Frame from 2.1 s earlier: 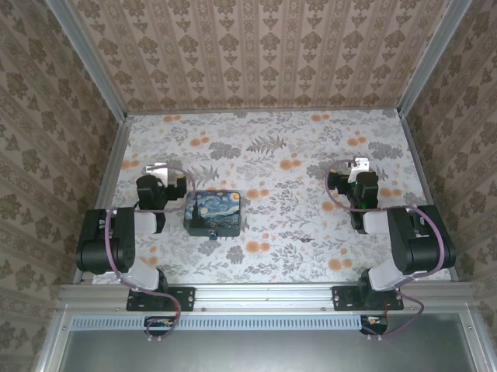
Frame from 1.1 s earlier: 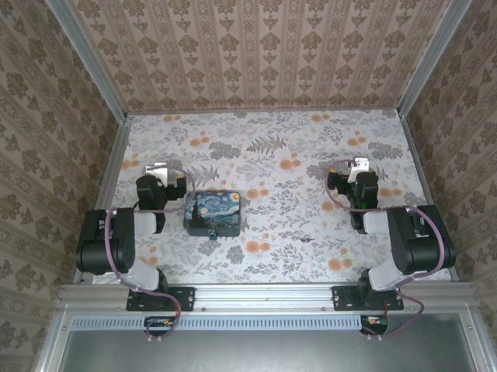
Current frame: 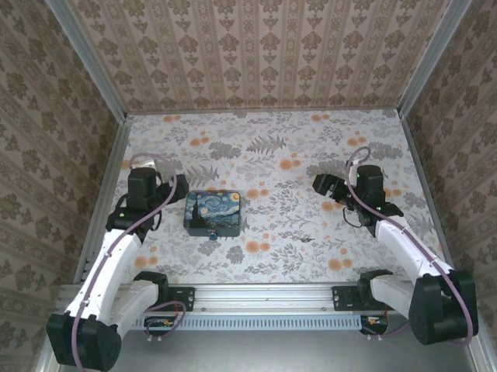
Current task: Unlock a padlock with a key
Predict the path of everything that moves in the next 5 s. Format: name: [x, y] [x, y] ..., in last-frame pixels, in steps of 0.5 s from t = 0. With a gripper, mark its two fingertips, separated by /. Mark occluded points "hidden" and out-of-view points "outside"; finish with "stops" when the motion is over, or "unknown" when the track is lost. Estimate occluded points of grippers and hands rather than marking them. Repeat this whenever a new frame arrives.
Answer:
Starry Night tin box: [212, 213] [212, 213] [213, 213] [226, 212] [248, 209] [263, 205] [257, 201] stops
small teal padlock: [213, 236] [213, 236] [214, 236] [227, 235] [246, 232] [260, 228] [258, 223] stops
robot's left gripper: [150, 189]/[178, 179] [171, 210]/[197, 202] [179, 217]/[205, 210] [198, 217]/[225, 214] [229, 211]/[255, 210] [236, 209]/[262, 208] [230, 205]/[254, 201] [225, 203]/[250, 199] [209, 201]/[234, 197] [236, 218]/[263, 219] [240, 214]/[267, 214]
robot's right gripper: [316, 179]/[334, 186] [300, 205]/[317, 209] [297, 215]/[313, 219] [296, 215]/[311, 220] [283, 209]/[297, 215] [280, 207]/[290, 211] [275, 196]/[283, 200] [280, 190]/[294, 198] [300, 197]/[317, 204] [313, 223]/[329, 225] [306, 229]/[320, 231]

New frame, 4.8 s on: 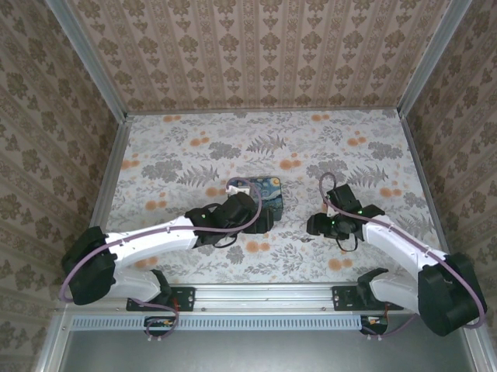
Starry Night tin box: [256, 200] [256, 200] [256, 200] [256, 200] [256, 200] [256, 200] [256, 200] [256, 200] [256, 200] [262, 196] [265, 196]
small teal padlock: [256, 222] [256, 222] [256, 222] [256, 222] [256, 222] [256, 222] [256, 222] [256, 222] [256, 222] [267, 217] [270, 216]
robot's left gripper: [241, 215]/[268, 215] [239, 214]/[266, 213] [236, 216]/[262, 214] [233, 214]/[259, 212] [231, 213]/[257, 210] [231, 213]/[257, 210] [227, 211]/[253, 207] [226, 206]/[253, 202] [229, 203]/[256, 199] [254, 204]/[277, 198] [246, 207]/[270, 200]
robot's right gripper: [310, 228]/[325, 230] [301, 231]/[315, 232] [297, 237]/[310, 237] [295, 240]/[308, 239] [299, 241]/[307, 240] [301, 241]/[303, 240] [301, 243]/[301, 243] [305, 243]/[306, 243] [306, 237]/[307, 237] [291, 225]/[292, 225] [284, 219]/[285, 219]

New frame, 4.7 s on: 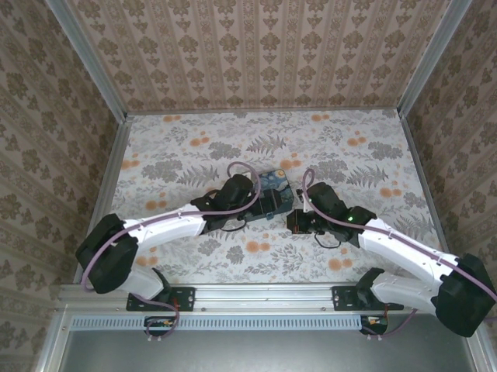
robot's left gripper: [256, 204]/[278, 197] [250, 211]/[274, 202] [271, 213]/[286, 203] [275, 214]/[289, 201] [273, 217]/[282, 201] [278, 210]/[281, 200] [280, 205]/[281, 203] [280, 207]/[280, 207] [266, 188]/[266, 188] [273, 184]/[274, 184] [276, 186]/[276, 186]
robot's right gripper: [287, 221]/[288, 221] [283, 217]/[283, 217] [283, 218]/[283, 218] [283, 218]/[284, 218] [280, 211]/[280, 211] [279, 209]/[280, 209] [281, 208]/[282, 209] [287, 201]/[292, 202] [290, 198]/[298, 203] [288, 193]/[295, 199] [289, 194]/[296, 199]

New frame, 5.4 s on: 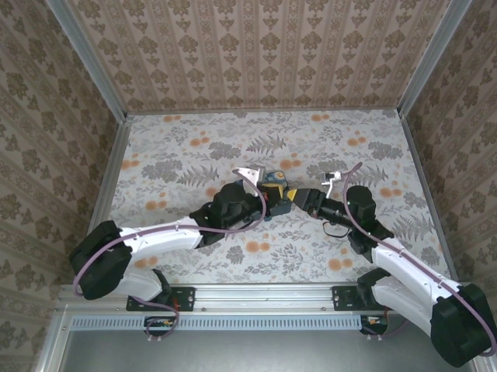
small metal key: [283, 195] [285, 192] [281, 191] [280, 191] [279, 191] [277, 191] [275, 192] [273, 196] [277, 198] [274, 200] [270, 202]
robot's left gripper: [280, 185]/[281, 185] [279, 185]/[279, 185] [280, 181]/[280, 181] [280, 180]/[280, 180] [280, 180]/[280, 180] [278, 178]/[278, 178] [270, 179]/[274, 177] [256, 178]/[263, 173] [248, 184]/[258, 177] [253, 191]/[261, 184] [260, 193]/[268, 186]
robot's right gripper: [289, 192]/[294, 196] [291, 191]/[293, 193] [286, 189]/[288, 190] [282, 191]/[284, 191] [281, 190]/[282, 190] [278, 188]/[279, 188] [277, 191]/[277, 191] [277, 195]/[277, 195] [284, 194]/[285, 193] [278, 197]/[278, 197] [273, 199]/[274, 198]

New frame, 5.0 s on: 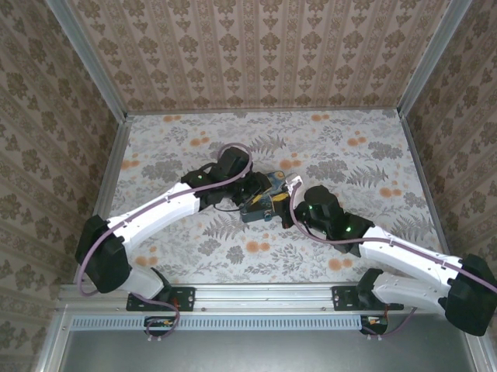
small metal key: [270, 202] [269, 202] [269, 202] [269, 203] [280, 194] [277, 179] [274, 174] [273, 174] [272, 177] stops
robot's left gripper: [260, 193]/[268, 186] [266, 195]/[271, 191] [270, 194]/[272, 192] [271, 192]/[272, 192] [268, 186]/[268, 186] [269, 176]/[269, 176] [273, 169]/[273, 169] stops
robot's right gripper: [273, 199]/[274, 198] [273, 199]/[274, 199] [273, 199]/[273, 199] [273, 201]/[281, 195] [288, 191]/[297, 192] [281, 177]/[284, 181] [278, 174]/[280, 177] [277, 174]/[278, 176] stops

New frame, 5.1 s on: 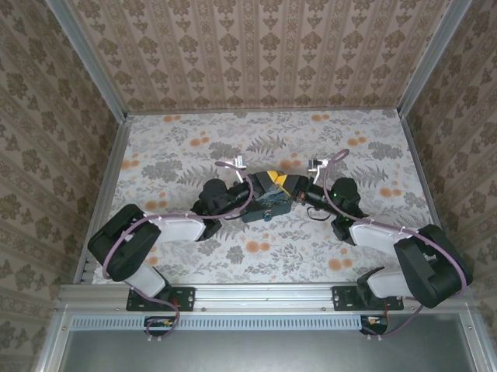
small metal key: [273, 180] [273, 181] [273, 181] [273, 182] [276, 186] [278, 189] [278, 191] [273, 190] stops
robot's left gripper: [276, 172]/[276, 172] [278, 172]/[278, 172] [277, 171]/[277, 171] [267, 172]/[271, 169] [257, 199]/[276, 201] [260, 225]/[282, 228] [248, 210]/[270, 209] [252, 216]/[273, 220] [255, 218]/[275, 226] [261, 214]/[279, 223] [266, 208]/[284, 215]
robot's right gripper: [278, 177]/[278, 178] [277, 179]/[278, 180] [277, 179]/[277, 180] [279, 181]/[279, 181] [286, 186]/[287, 186] [286, 189]/[286, 190] [282, 190]/[283, 190] [276, 186]/[276, 186] stops

